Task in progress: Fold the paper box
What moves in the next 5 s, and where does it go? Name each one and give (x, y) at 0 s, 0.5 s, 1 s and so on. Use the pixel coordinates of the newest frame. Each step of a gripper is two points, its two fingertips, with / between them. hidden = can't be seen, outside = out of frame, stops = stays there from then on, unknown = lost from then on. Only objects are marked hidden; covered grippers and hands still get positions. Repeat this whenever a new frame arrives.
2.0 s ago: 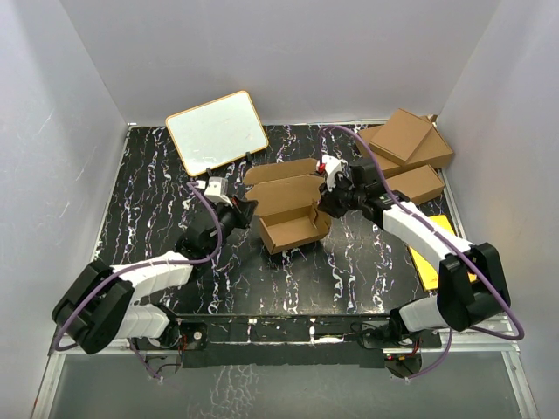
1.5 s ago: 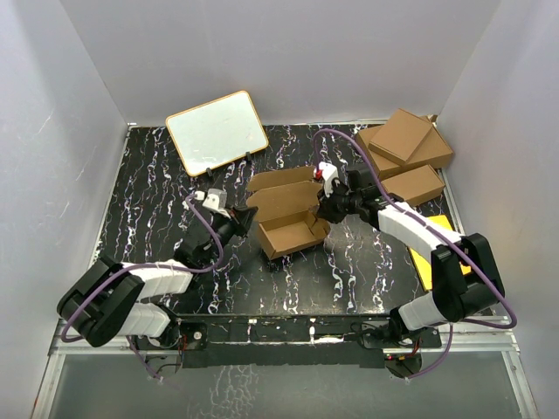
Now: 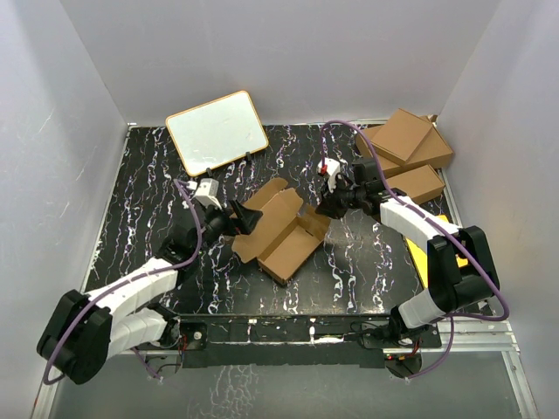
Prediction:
brown cardboard box: (281, 235) (276, 243) (274, 246) (274, 247) (275, 243) (276, 232) (276, 219) (276, 207) (278, 203) (277, 201) (276, 198)
robot's left gripper: (240, 211)/(261, 211) (221, 195)/(243, 188) (225, 232)/(241, 221) (237, 242)/(243, 235) (242, 235)/(243, 235) (249, 215)/(249, 215) (248, 205)/(249, 206) (253, 194)/(254, 195) (262, 188)/(263, 189) (260, 183)/(261, 184) (256, 183)/(256, 184)
robot's right gripper: (315, 211)/(316, 210) (315, 214)/(316, 213) (314, 216)/(315, 215) (313, 216)/(314, 215) (313, 216)/(314, 215) (311, 211)/(312, 210) (308, 205)/(309, 204) (308, 197)/(308, 196) (311, 196)/(312, 195) (314, 203)/(317, 197) (329, 178)/(335, 171)

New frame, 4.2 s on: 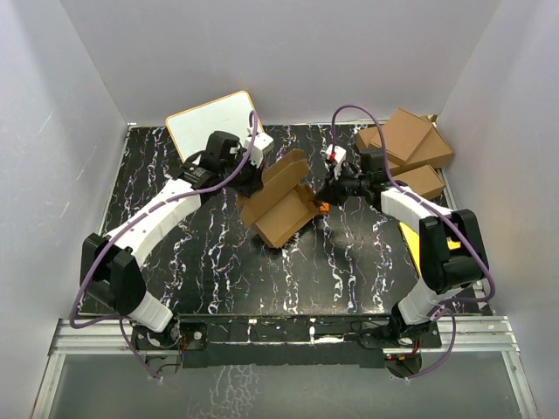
robot's left gripper: (262, 186)/(263, 187) (258, 185)/(259, 186) (255, 181)/(256, 182) (255, 183)/(256, 184) (254, 184)/(255, 185) (254, 189)/(255, 190) (256, 192)/(256, 193) (259, 195)/(260, 196) (262, 197)/(263, 198) (264, 202)/(264, 202) (258, 194)/(259, 195)
robot's right gripper: (314, 197)/(315, 195) (323, 200)/(328, 191) (327, 174)/(330, 171) (316, 176)/(318, 172) (309, 190)/(311, 183) (303, 201)/(303, 192) (302, 205)/(303, 196) (297, 209)/(301, 198) (295, 201)/(300, 193) (295, 197)/(298, 193) (298, 196)/(299, 194)

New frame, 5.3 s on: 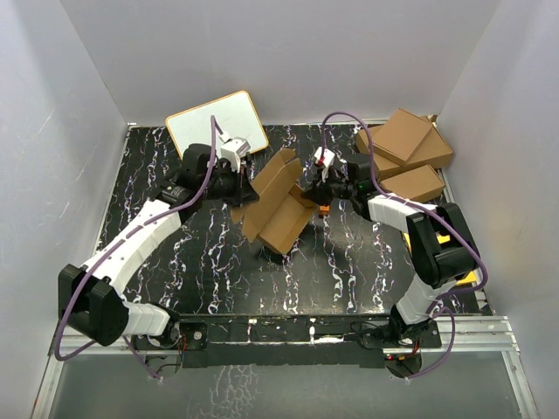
brown cardboard box: (278, 207) (284, 230) (286, 235) (286, 234) (285, 234) (285, 236) (285, 236) (285, 234) (284, 235) stops
robot's left gripper: (259, 197)/(260, 197) (262, 222)/(262, 222) (263, 223)/(264, 223) (263, 224)/(263, 224) (262, 224)/(263, 224) (261, 227)/(262, 227) (261, 226)/(262, 226) (262, 225)/(263, 225) (261, 224)/(261, 224) (259, 222)/(261, 222) (252, 219)/(265, 221)
robot's right gripper: (301, 195)/(302, 193) (310, 222)/(311, 220) (315, 230)/(317, 227) (316, 228)/(317, 226) (316, 229)/(318, 225) (313, 231)/(316, 226) (314, 228)/(316, 226) (314, 226)/(315, 224) (311, 231)/(315, 226) (308, 228)/(315, 217) (325, 212)/(331, 203)

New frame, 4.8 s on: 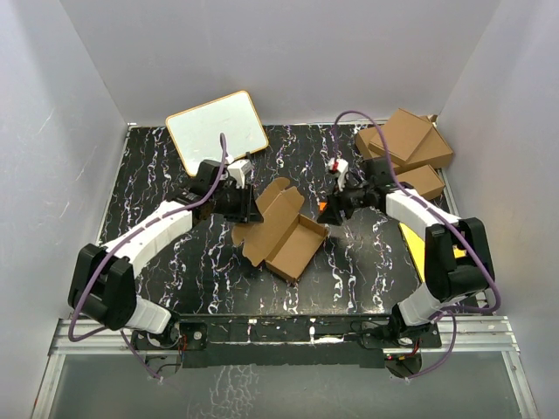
brown cardboard box: (281, 234) (279, 234) (277, 235) (271, 233) (267, 230) (268, 230) (268, 230) (273, 235) (276, 236) stops
small orange cube: (324, 209) (324, 209) (324, 209) (324, 209) (315, 203) (299, 192) (283, 213) (295, 230) (304, 245) (307, 251) (307, 252)
robot's left gripper: (256, 219)/(263, 220) (247, 215)/(263, 215) (233, 205)/(252, 205) (220, 208)/(244, 206) (220, 214)/(242, 211) (219, 222)/(241, 217) (218, 230)/(239, 223) (215, 236)/(237, 228) (218, 236)/(240, 226) (223, 238)/(242, 225) (225, 240)/(242, 228)
robot's right gripper: (317, 220)/(323, 210) (328, 212)/(331, 188) (330, 216)/(326, 196) (324, 215)/(323, 204) (324, 206)/(324, 199) (298, 196)/(298, 188) (281, 216)/(281, 209) (295, 234)/(295, 226) (305, 250)/(304, 242) (307, 256)/(306, 246) (301, 253)/(300, 239)

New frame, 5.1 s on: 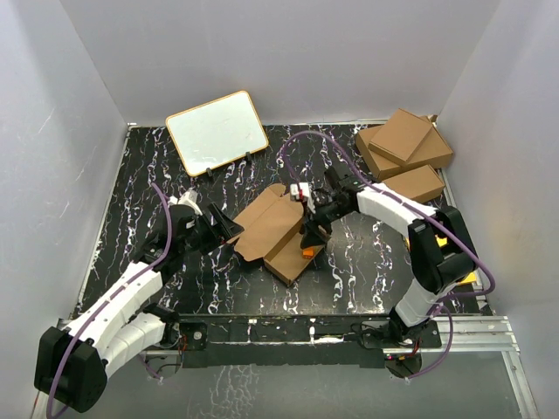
brown cardboard box: (279, 237) (279, 237) (279, 237) (279, 237) (280, 237) (281, 237) (282, 234) (282, 232) (281, 232) (279, 227) (273, 213)
small orange cube: (307, 252) (307, 252) (307, 252) (307, 252) (308, 252) (308, 253) (303, 256) (294, 258) (292, 258) (289, 254) (282, 239)
robot's left gripper: (226, 239)/(242, 228) (225, 242)/(240, 231) (226, 243)/(240, 233) (234, 245)/(241, 238) (231, 248)/(240, 241) (238, 245)/(242, 242) (242, 226)/(243, 226) (243, 214)/(244, 214) (243, 213)/(244, 213) (244, 209)/(245, 209) (237, 195)/(238, 195)
robot's right gripper: (300, 246)/(299, 233) (300, 201)/(305, 184) (299, 177)/(306, 162) (300, 186)/(307, 173) (298, 188)/(305, 176) (297, 191)/(305, 182) (306, 186)/(315, 179) (316, 197)/(323, 192) (316, 202)/(319, 197) (315, 204)/(315, 203) (304, 189)/(304, 188)

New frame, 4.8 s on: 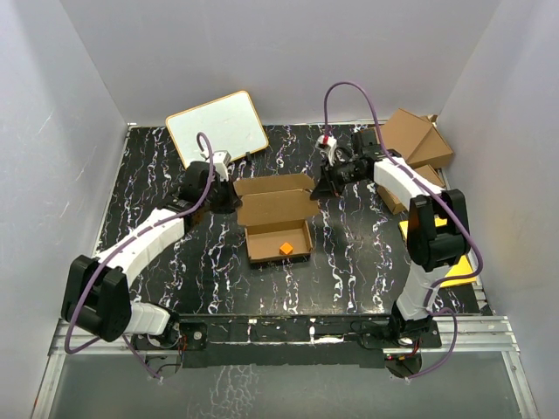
brown cardboard box: (277, 222) (269, 203) (266, 191) (269, 195) (270, 200) stops
small orange cube: (286, 249) (278, 228) (277, 214) (279, 217) (280, 221) stops
robot's left gripper: (240, 202)/(241, 202) (233, 186)/(234, 186) (232, 175)/(233, 175) (233, 180)/(234, 180) (235, 184)/(236, 184) (234, 189)/(241, 187) (218, 186)/(231, 183) (213, 193)/(215, 193) (222, 192)/(224, 191) (227, 195)/(230, 195) (227, 196)/(231, 195)
robot's right gripper: (309, 197)/(310, 197) (297, 179)/(298, 178) (292, 168)/(294, 167) (291, 176)/(294, 175) (291, 176)/(294, 175) (295, 181)/(297, 180) stops

